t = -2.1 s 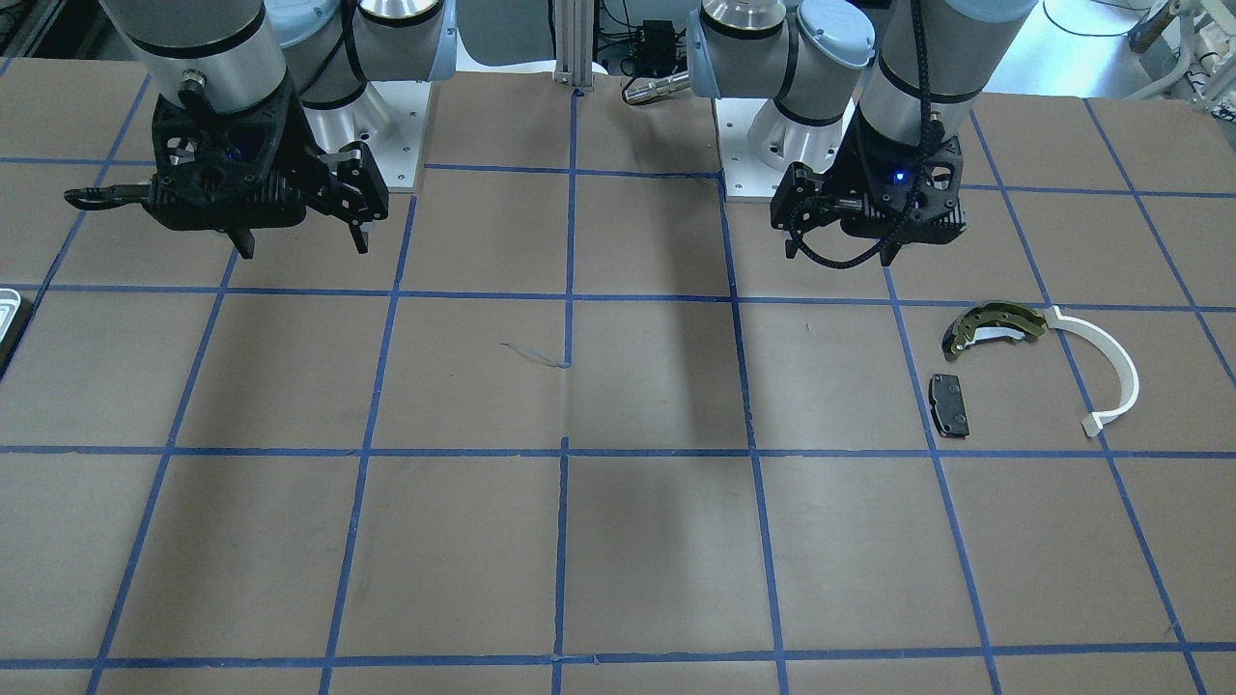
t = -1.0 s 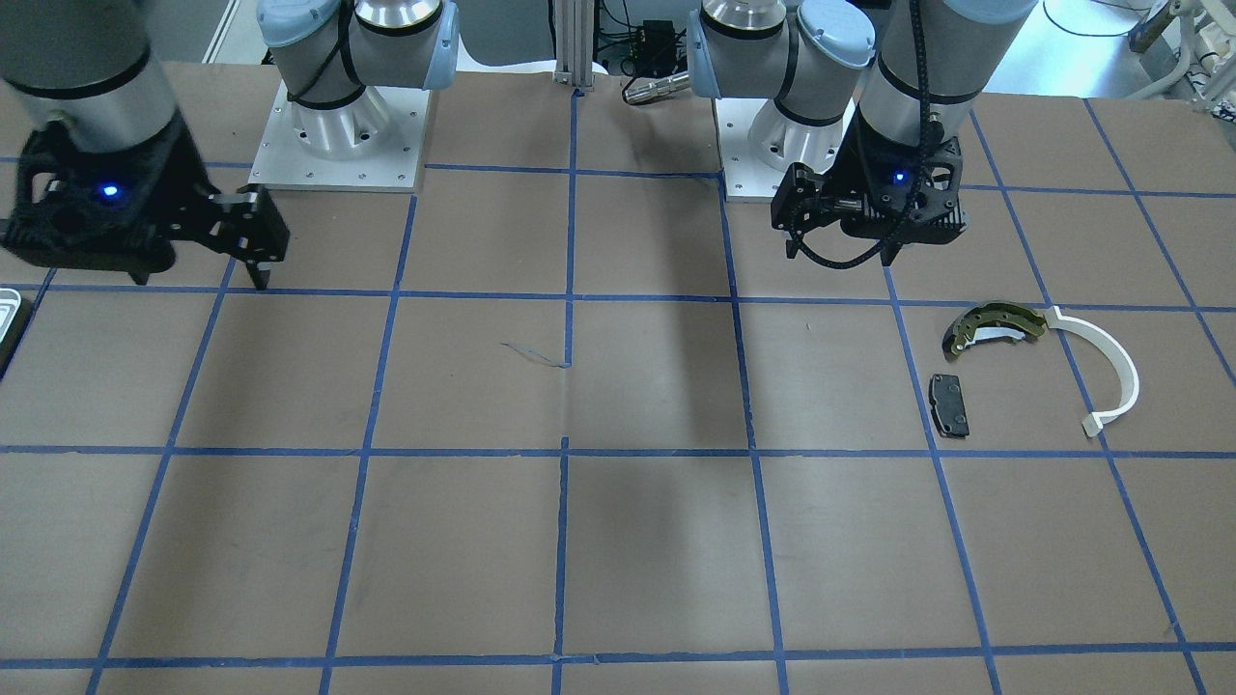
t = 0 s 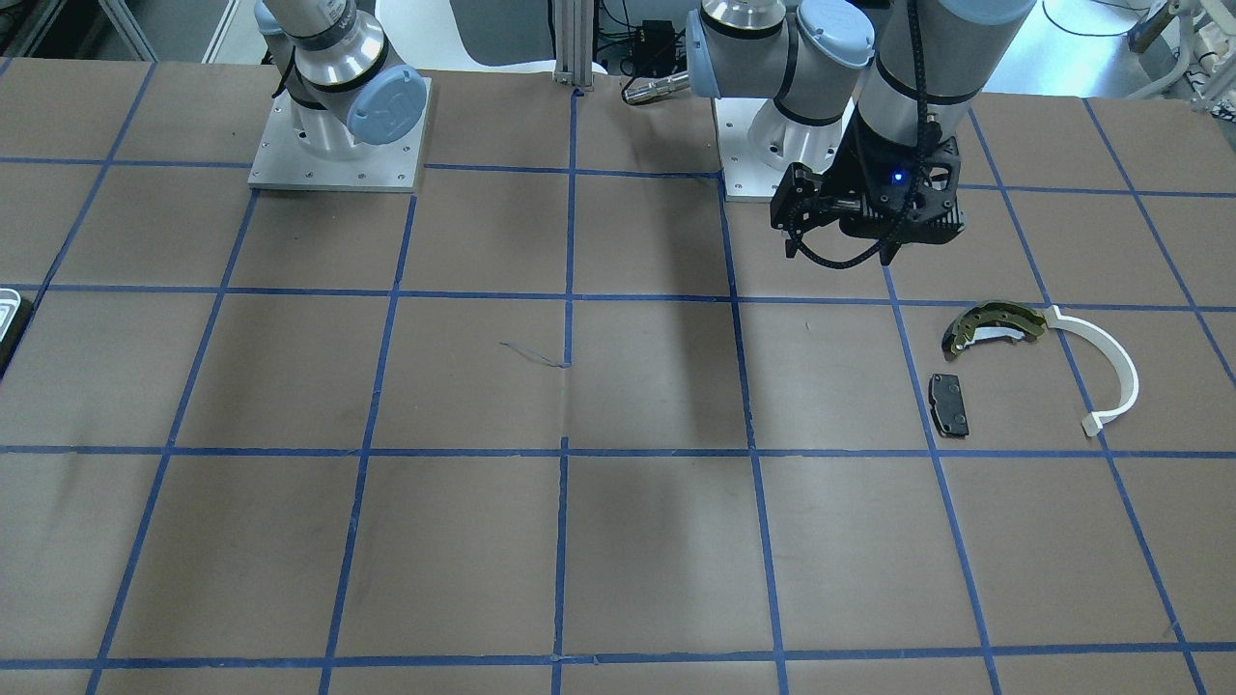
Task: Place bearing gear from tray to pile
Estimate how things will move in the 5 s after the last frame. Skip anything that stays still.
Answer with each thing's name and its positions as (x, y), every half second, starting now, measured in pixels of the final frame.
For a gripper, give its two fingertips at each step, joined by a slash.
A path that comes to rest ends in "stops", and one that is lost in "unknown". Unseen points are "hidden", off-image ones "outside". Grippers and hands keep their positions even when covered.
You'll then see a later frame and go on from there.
robot's right gripper: outside outside outside outside outside outside outside outside outside outside (62, 365)/(36, 364)

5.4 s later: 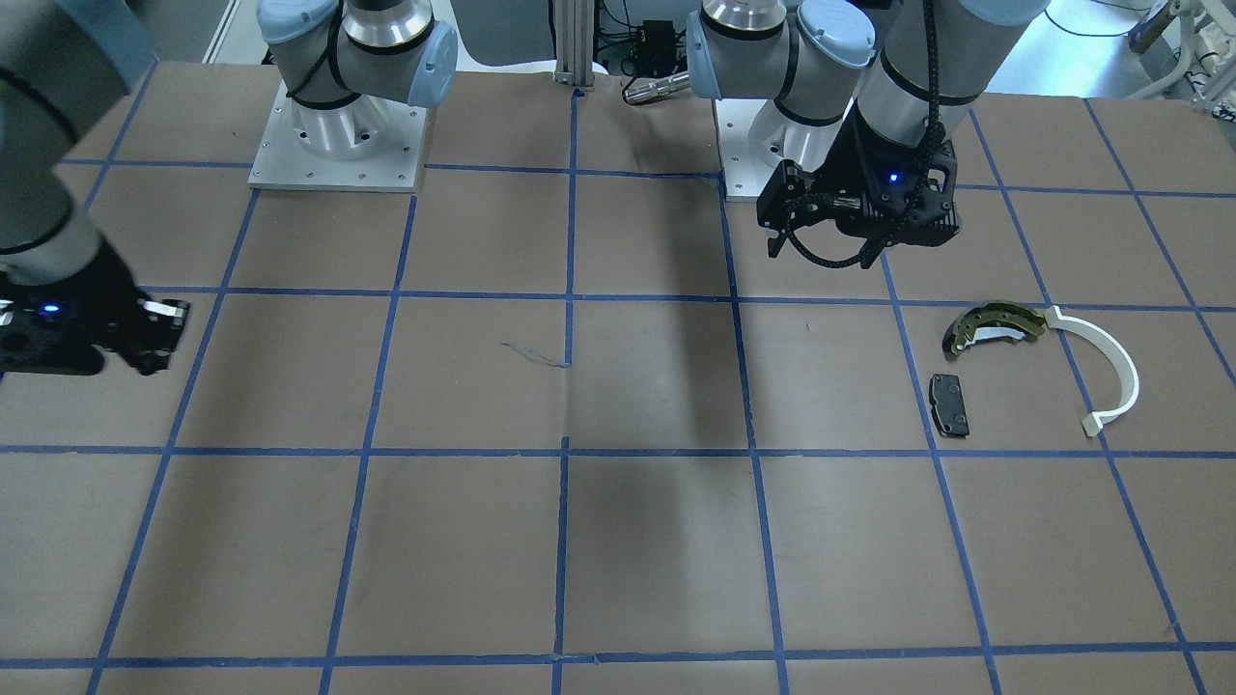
robot's left gripper: (856, 265)/(773, 255) (857, 274)/(774, 264) (861, 281)/(779, 272) (863, 286)/(782, 277) (854, 299)/(775, 293) (770, 346)/(693, 337) (682, 383)/(612, 367) (646, 402)/(583, 385) (629, 405)/(576, 389) (624, 399)/(584, 386) (613, 399)/(593, 393)
robot's right gripper: (270, 359)/(247, 356) (481, 347)/(462, 344) (571, 378)/(554, 376) (600, 392)/(575, 391) (495, 388)/(420, 390) (193, 340)/(111, 338) (11, 311)/outside outside outside outside outside

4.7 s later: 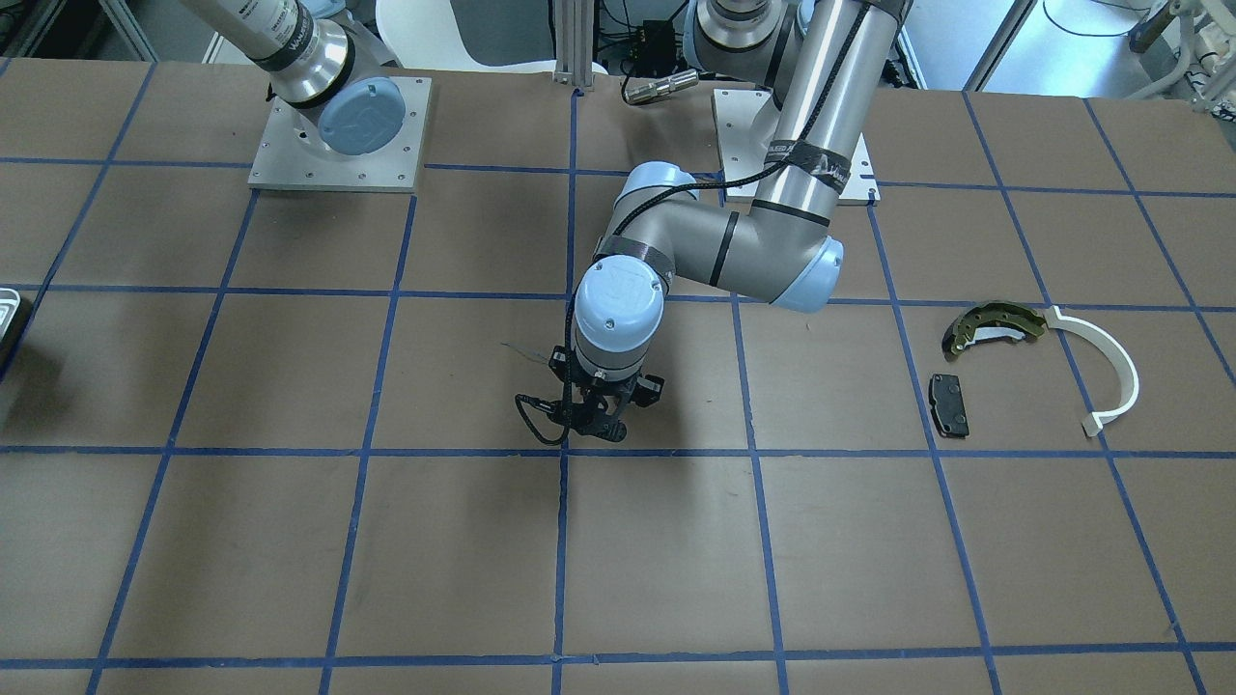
small black bearing gear: hidden hidden hidden hidden hidden (102, 347) (280, 346) (514, 344) (562, 347) (571, 352) (579, 356)
robot's left gripper: (620, 399)/(587, 389) (612, 399)/(596, 394) (691, 408)/(673, 403) (886, 419)/(866, 416) (1008, 406)/(989, 405) (1028, 401)/(1010, 400) (1011, 398)/(994, 398) (1004, 393)/(986, 393) (1034, 396)/(977, 395) (1058, 423)/(984, 422) (990, 436)/(912, 436)
robot's right gripper: outside outside outside outside outside (68, 336)/(56, 334) (329, 342)/(318, 340) (532, 337)/(522, 335) (620, 349)/(610, 347) (616, 373)/(579, 367) (529, 378)/(455, 369)

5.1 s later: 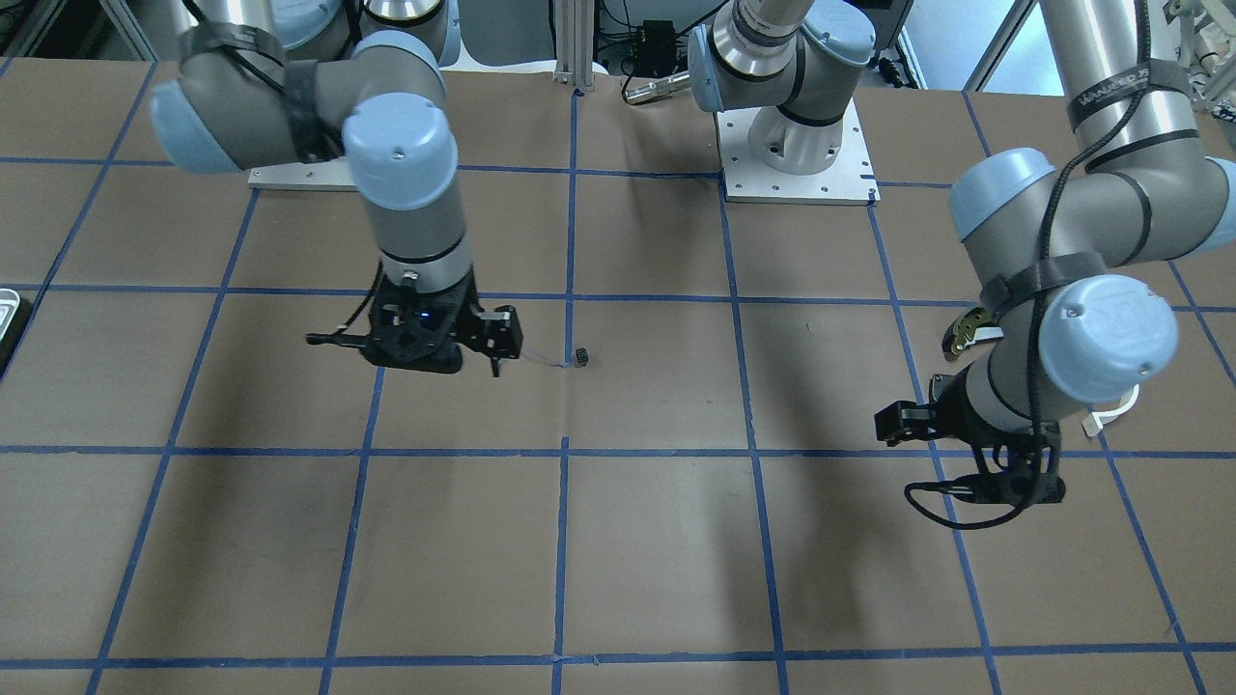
robot's left gripper: (967, 435)/(888, 437) (817, 426)/(743, 434) (696, 398)/(626, 409) (624, 375)/(557, 385) (619, 364)/(557, 373) (609, 358)/(559, 366) (606, 349)/(565, 355) (592, 354)/(580, 356) (608, 364)/(598, 366) (743, 383)/(733, 385) (940, 378)/(929, 379)
robot's right gripper: (491, 373)/(415, 364) (324, 311)/(235, 297) (296, 263)/(199, 247) (357, 247)/(260, 237) (365, 254)/(270, 247) (354, 253)/(258, 248) (368, 257)/(272, 256) (368, 255)/(272, 254) (360, 251)/(261, 256) (351, 237)/(250, 241) (349, 237)/(248, 240)

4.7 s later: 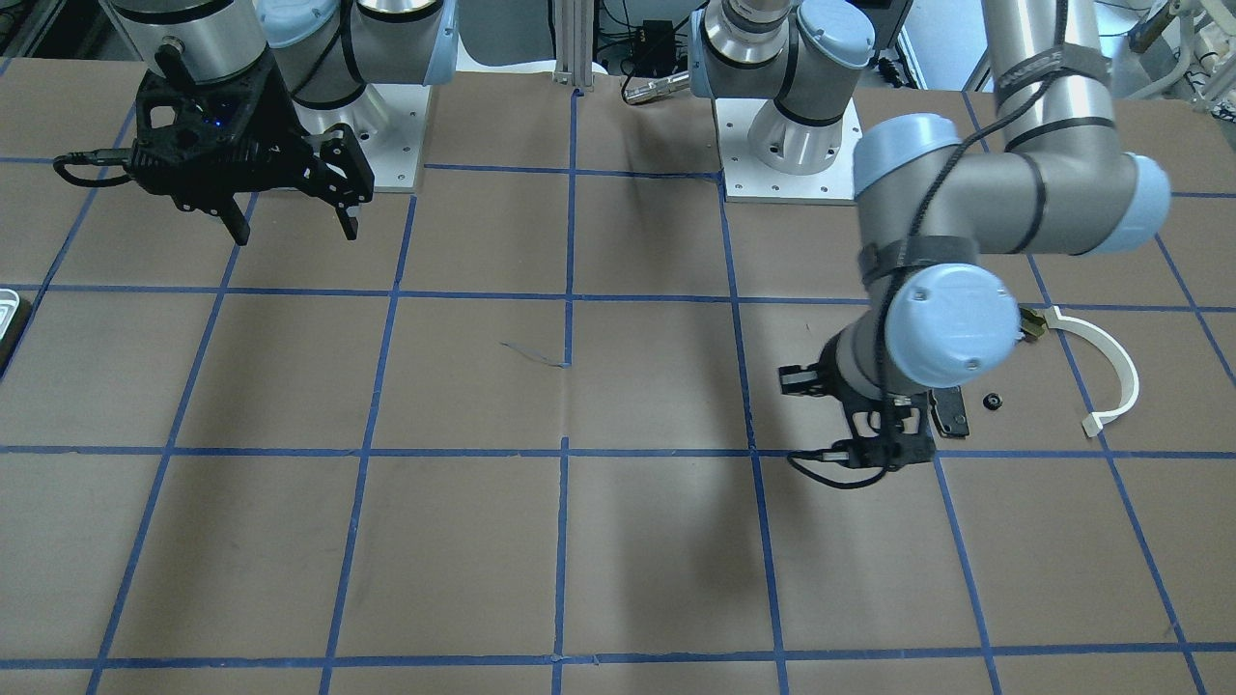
robot's left gripper: (820, 385)/(809, 386) (1008, 371)/(997, 371) (1074, 375)/(1064, 375) (1059, 387)/(1049, 387) (1046, 395)/(1036, 395) (1029, 394)/(1020, 393) (1021, 392)/(1012, 391) (1018, 391)/(1009, 391) (1031, 394)/(998, 393) (1090, 410)/(1024, 411) (1092, 438)/(1005, 434)

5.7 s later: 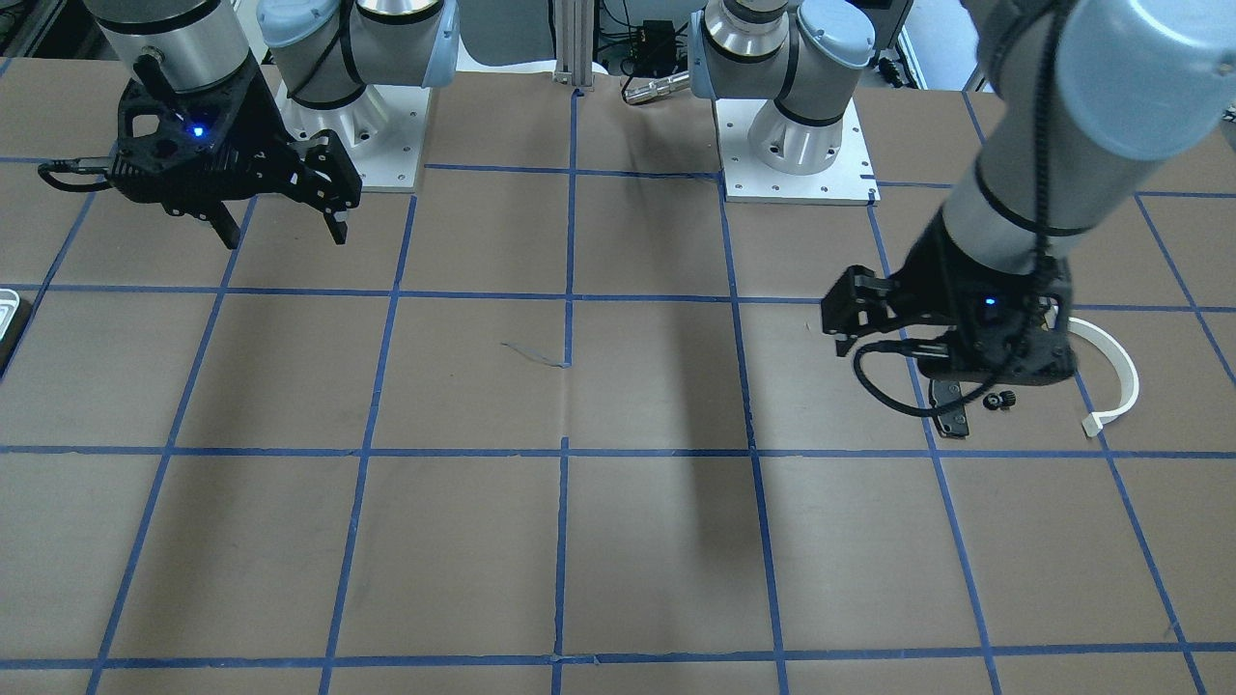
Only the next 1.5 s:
robot's left gripper: (947, 356)/(847, 351) (848, 303)/(753, 300) (853, 260)/(762, 256) (887, 246)/(800, 244)

